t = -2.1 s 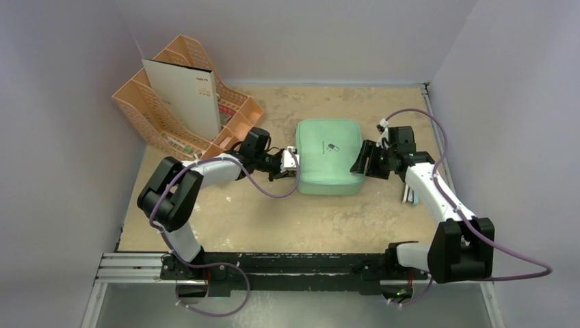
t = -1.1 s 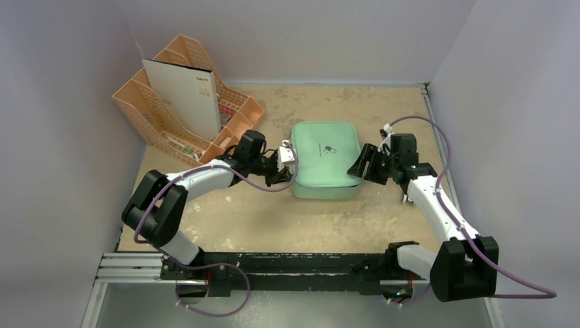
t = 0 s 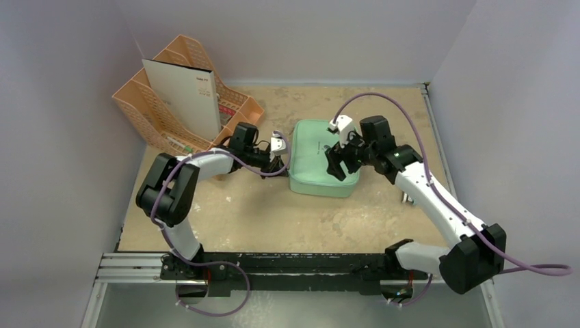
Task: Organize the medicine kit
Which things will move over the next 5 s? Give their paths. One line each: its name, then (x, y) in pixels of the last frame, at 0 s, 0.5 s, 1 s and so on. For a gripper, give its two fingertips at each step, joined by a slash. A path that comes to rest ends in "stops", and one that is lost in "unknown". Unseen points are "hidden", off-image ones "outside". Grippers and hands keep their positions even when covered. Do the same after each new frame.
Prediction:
mint green medicine case: (325, 158) (325, 153) (325, 149) (327, 144) (329, 144) (330, 146) (329, 148) (329, 148) (328, 149) (331, 150) (333, 150)
robot's left gripper: (289, 173)/(290, 174) (290, 169)/(290, 170) (284, 161)/(285, 162) (281, 158)/(281, 159) (281, 170)/(282, 174) (272, 134)/(279, 140) (283, 148)/(283, 163) (288, 145)/(285, 160) (292, 148)/(289, 161) (299, 157)/(297, 163) (296, 165)/(296, 165)
robot's right gripper: (328, 170)/(342, 155) (306, 186)/(309, 163) (297, 172)/(300, 160) (293, 164)/(298, 155) (298, 159)/(303, 151) (303, 174)/(306, 164) (313, 180)/(318, 168) (316, 165)/(326, 158) (319, 165)/(330, 160) (323, 165)/(335, 162) (325, 173)/(337, 172)

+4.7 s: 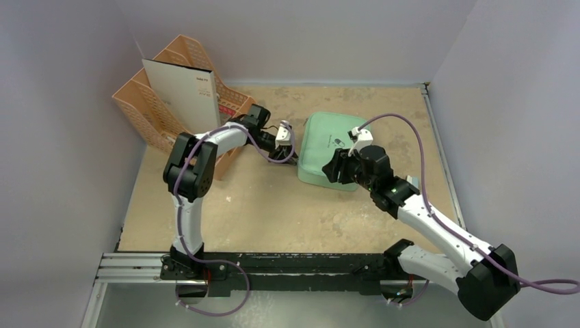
robot's left gripper: (299, 159)/(298, 164) (298, 166)/(297, 170) (293, 130)/(302, 147) (296, 139)/(306, 146) (309, 155)/(313, 157) (314, 160)/(318, 162) (322, 172)/(327, 175) (306, 151)/(315, 155) (276, 139)/(294, 146) (262, 148)/(281, 157) (263, 153)/(281, 162)
robot's right gripper: (323, 168)/(335, 166) (325, 172)/(339, 172) (345, 175)/(360, 184) (349, 173)/(360, 183) (358, 168)/(369, 176) (363, 154)/(375, 159) (361, 143)/(372, 147) (341, 157)/(352, 160) (322, 181)/(332, 184) (314, 175)/(323, 179) (316, 175)/(325, 179)

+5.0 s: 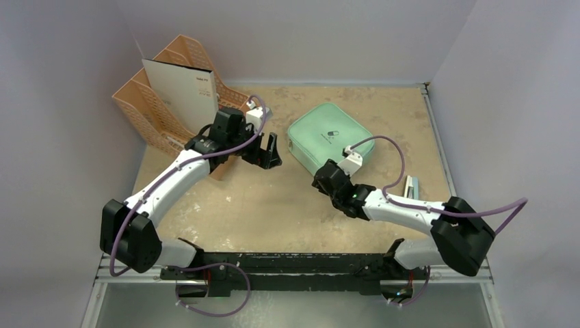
robot's left gripper: (263, 153)/(281, 162) (263, 152)/(281, 161) (263, 151)/(280, 160) (264, 149)/(280, 154) (281, 149)/(295, 146) (294, 156)/(303, 153) (299, 152)/(303, 151) (300, 151)/(304, 150) (302, 152)/(306, 151) (289, 154)/(296, 153) (286, 156)/(295, 155)
robot's right gripper: (316, 175)/(326, 179) (315, 173)/(323, 177) (322, 176)/(323, 176) (321, 176)/(321, 176) (317, 178)/(317, 178) (312, 180)/(312, 180) (316, 182)/(316, 182) (322, 184)/(322, 184) (325, 185)/(325, 185) (322, 189)/(322, 189) (330, 185)/(331, 186)

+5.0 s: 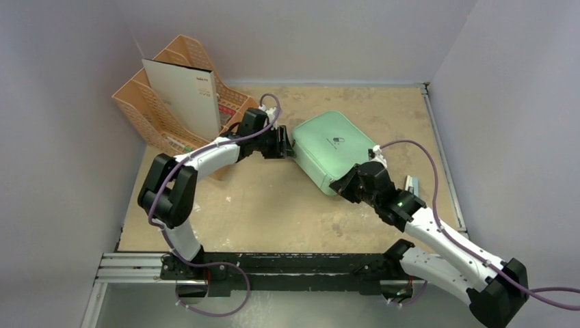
robot's left gripper: (286, 156)/(295, 155) (281, 155)/(290, 154) (278, 155)/(287, 154) (274, 154)/(284, 155) (274, 155)/(284, 155) (274, 155)/(284, 155) (274, 156)/(284, 156) (282, 152)/(292, 150) (301, 164)/(313, 162) (307, 165)/(312, 163) (308, 161)/(313, 160)
robot's right gripper: (331, 185)/(331, 186) (329, 191)/(330, 192) (322, 194)/(339, 195) (320, 193)/(336, 193) (325, 189)/(338, 190) (324, 189)/(337, 190) (329, 187)/(329, 187) (331, 189)/(331, 189) (324, 190)/(324, 190) (332, 189)/(332, 189) (343, 186)/(343, 186)

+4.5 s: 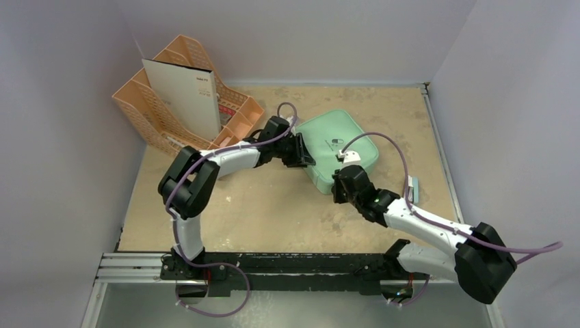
mint green medicine case: (336, 151) (336, 150) (336, 148) (336, 146) (326, 143) (319, 144) (325, 143) (327, 143) (328, 140) stops
robot's left gripper: (308, 164)/(312, 163) (308, 161)/(313, 160) (307, 160)/(312, 159) (305, 150)/(310, 150) (276, 133)/(290, 132) (290, 159)/(302, 155) (295, 163)/(305, 158) (297, 159)/(304, 157) (296, 154)/(302, 152) (293, 150)/(299, 148) (293, 148)/(298, 147)
robot's right gripper: (333, 188)/(333, 188) (344, 185)/(344, 185) (361, 180)/(361, 180) (363, 174)/(363, 174) (335, 176)/(335, 176) (315, 178)/(315, 178) (315, 179)/(315, 179) (330, 182)/(330, 182) (340, 176)/(340, 176) (329, 171)/(331, 170) (323, 169)/(329, 166)

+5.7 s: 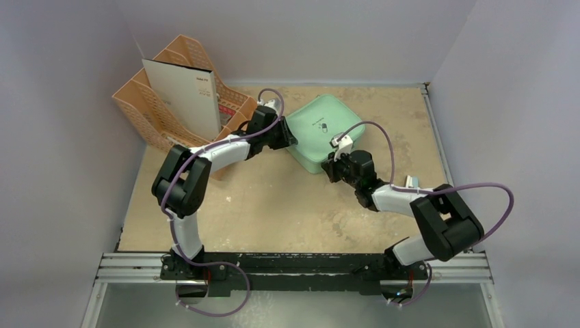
mint green medicine case: (324, 133) (325, 133) (326, 134) (317, 137) (312, 140) (315, 140) (320, 139) (325, 140) (327, 140) (328, 139) (333, 137)
robot's left gripper: (292, 145)/(296, 144) (291, 145)/(296, 144) (292, 144)/(296, 143) (274, 139)/(282, 138) (278, 161)/(286, 160) (283, 159)/(289, 157) (285, 157)/(291, 156) (287, 156)/(292, 155) (289, 155)/(294, 155) (290, 153)/(295, 153) (293, 138)/(298, 138)
robot's right gripper: (321, 164)/(321, 164) (331, 160)/(331, 160) (333, 157)/(333, 157) (313, 164)/(313, 164) (300, 168)/(300, 168) (304, 166)/(304, 166) (316, 165)/(316, 165) (344, 168)/(344, 168) (355, 167)/(355, 167) (360, 165)/(360, 165) (353, 169)/(353, 169)

